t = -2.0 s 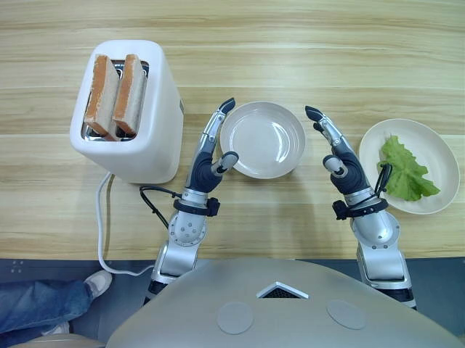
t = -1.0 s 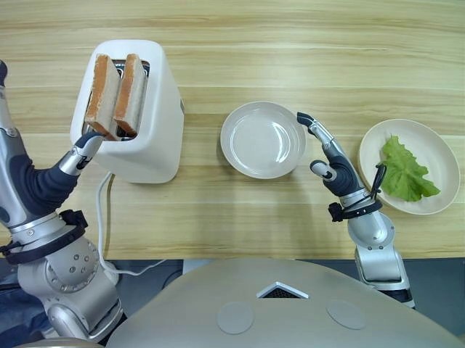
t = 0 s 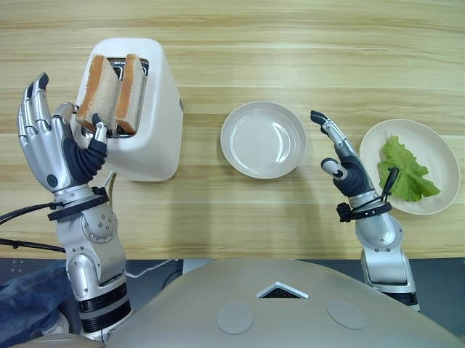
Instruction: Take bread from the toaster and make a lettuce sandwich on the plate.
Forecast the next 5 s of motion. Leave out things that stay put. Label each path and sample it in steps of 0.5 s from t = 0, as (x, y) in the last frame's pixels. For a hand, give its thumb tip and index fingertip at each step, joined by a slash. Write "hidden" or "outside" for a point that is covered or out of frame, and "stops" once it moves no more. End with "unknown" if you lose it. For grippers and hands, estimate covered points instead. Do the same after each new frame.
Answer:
bread slice: (99, 95) (143, 71) (229, 109) (273, 140) (270, 138) (267, 136) (262, 141) stops
bread slice: (130, 94) hidden (130, 94) (130, 94) (130, 94) (129, 94) (128, 94) (128, 94) (129, 94) (123, 93) (116, 86)
green lettuce leaf: (405, 172) (405, 172) (405, 172) (405, 172) (405, 172) (405, 172) (397, 157) (347, 122) (286, 135) (267, 143) (260, 146)
left robot hand: (96, 115)/(78, 109) (95, 80)/(67, 60) (192, 93)/(172, 79) (256, 112)/(245, 105) (255, 112)/(244, 106) (254, 112)/(243, 107) (290, 88)/(263, 35) (261, 115)/(219, 31) (158, 130)/(76, 67) (131, 115)/(92, 90) (113, 97)/(91, 86)
right robot hand: (324, 164)/(311, 112) (334, 153)/(323, 100) (375, 131)/(386, 91) (400, 130)/(419, 103) (400, 149)/(411, 126) (400, 167)/(403, 150) (399, 157)/(399, 142) (347, 128)/(347, 107) (286, 136)/(283, 120) (259, 146)/(258, 113) (261, 142)/(262, 100)

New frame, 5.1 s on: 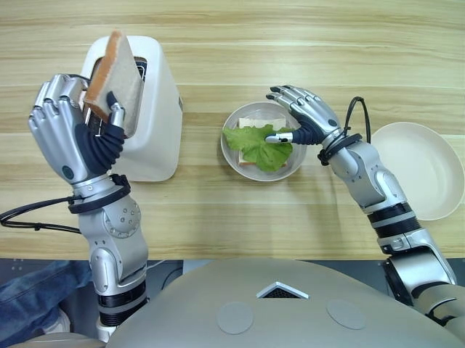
bread slice: (262, 141) (262, 141) (262, 141) (262, 141) (262, 141) (262, 141) (262, 141) (263, 141) (260, 147) (255, 153) (251, 159)
bread slice: (114, 84) (122, 42) (234, 81) (245, 91) (256, 102) (263, 113) (267, 125) (268, 127) (263, 133) (258, 141) (253, 147)
green lettuce leaf: (260, 146) (262, 146) (263, 145) (265, 141) (267, 137) (267, 136) (267, 137) (267, 137) (263, 142) (258, 148) (253, 153)
small grey plate: (264, 141) (264, 141) (264, 141) (264, 141) (264, 141) (264, 141) (264, 141) (264, 141) (260, 145) (255, 151) (251, 156)
left robot hand: (110, 93)/(89, 82) (102, 24)/(69, 13) (219, 62)/(199, 48) (229, 71)/(211, 59) (239, 79)/(223, 70) (248, 90)/(233, 82) (254, 102)/(242, 94) (255, 106)/(243, 98) (248, 114)/(241, 106) (241, 123)/(238, 115) (236, 146)/(237, 136)
right robot hand: (266, 139)/(267, 96) (280, 149)/(280, 107) (291, 140)/(286, 122) (293, 138)/(289, 106) (295, 136)/(293, 90) (297, 146)/(294, 91) (298, 164)/(295, 102) (270, 173)/(261, 126) (273, 170)/(255, 129) (286, 165)/(258, 127) (291, 171)/(261, 141)

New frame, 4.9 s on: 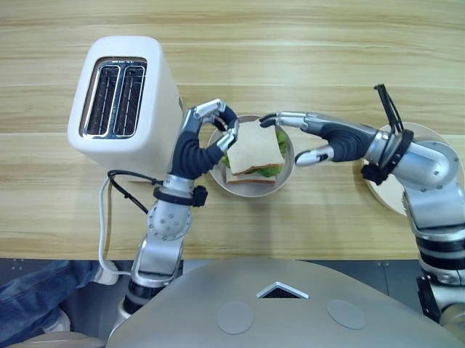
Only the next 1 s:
bread slice: (251, 159) (250, 159) (254, 112)
bread slice: (254, 147) (252, 146) (257, 98)
green lettuce leaf: (254, 153) (252, 152) (257, 104)
small grey plate: (251, 156) (250, 156) (254, 109)
left robot hand: (235, 131)/(236, 122) (238, 204)/(239, 194) (248, 158)/(248, 149)
right robot hand: (296, 161)/(261, 125) (275, 214)/(263, 204) (262, 165)/(259, 160)

